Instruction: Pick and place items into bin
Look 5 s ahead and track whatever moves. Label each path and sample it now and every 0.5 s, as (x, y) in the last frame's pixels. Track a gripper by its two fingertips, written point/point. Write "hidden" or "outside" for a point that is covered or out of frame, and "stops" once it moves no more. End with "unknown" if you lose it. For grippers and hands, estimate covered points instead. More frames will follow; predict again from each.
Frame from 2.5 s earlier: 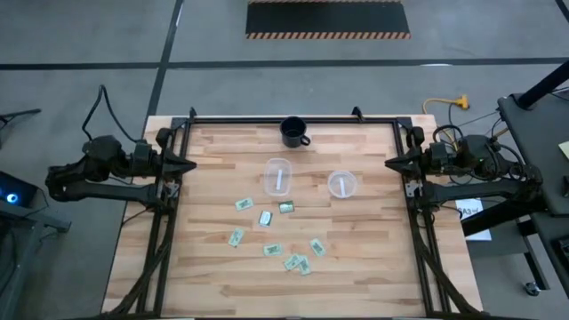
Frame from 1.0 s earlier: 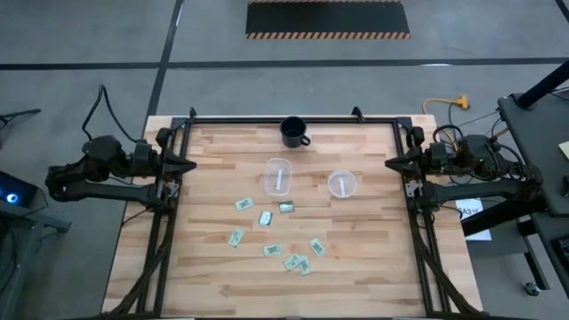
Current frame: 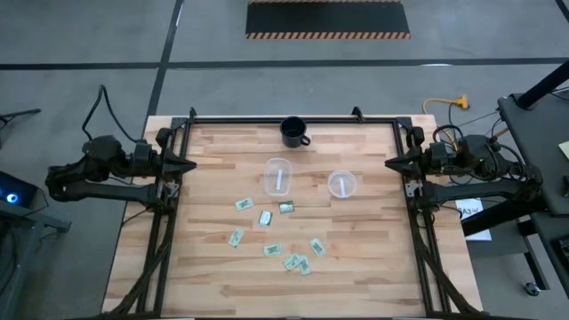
robot's left gripper: (197, 165)/(197, 165) (197, 165)/(197, 165) (199, 167)/(199, 167) (216, 182)/(216, 182) (210, 189)/(210, 189) stops
robot's right gripper: (385, 164)/(385, 163) (385, 163)/(385, 163) (385, 163)/(385, 162) (372, 166)/(372, 165) (360, 168)/(360, 167) (355, 165)/(355, 165) (347, 169)/(347, 168) (334, 181)/(334, 180) (334, 195)/(334, 194) (329, 226)/(329, 226) (324, 241)/(324, 241)

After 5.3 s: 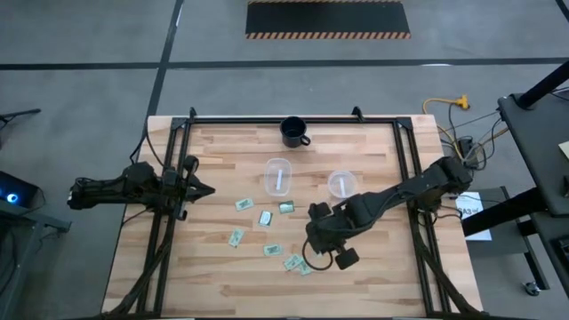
robot's right gripper: (323, 244)/(323, 244) (322, 247)/(321, 246) (322, 248)/(322, 247) (320, 248)/(320, 248) (318, 249)/(318, 248) (320, 251)/(317, 246) (321, 254)/(315, 243) (323, 258)/(313, 240) stops

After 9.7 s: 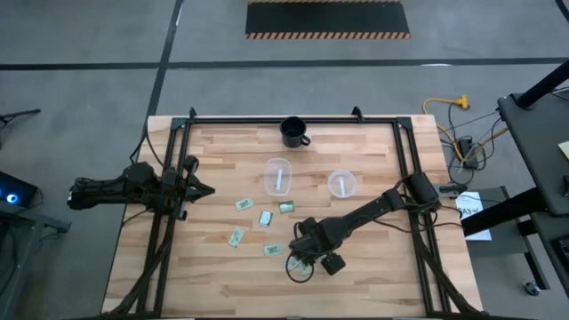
robot's right gripper: (322, 259)/(311, 243) (320, 256)/(313, 245) (317, 252)/(316, 251) (316, 251)/(316, 251) (317, 244)/(317, 244) (315, 233)/(315, 233) (319, 219)/(319, 219) (326, 207)/(326, 207) (333, 192)/(333, 192) (341, 182)/(341, 182) (345, 183)/(345, 182)

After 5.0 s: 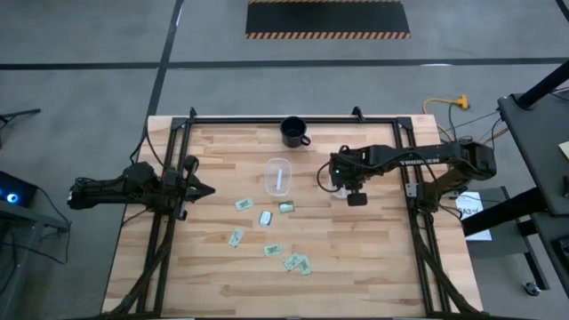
robot's right gripper: (345, 183)/(345, 182) (345, 184)/(344, 180) (345, 187)/(343, 179) (340, 198)/(338, 189) (333, 212)/(331, 203) (321, 231)/(317, 223) (314, 247)/(312, 239) (308, 260)/(306, 253) (308, 265)/(306, 258) stops

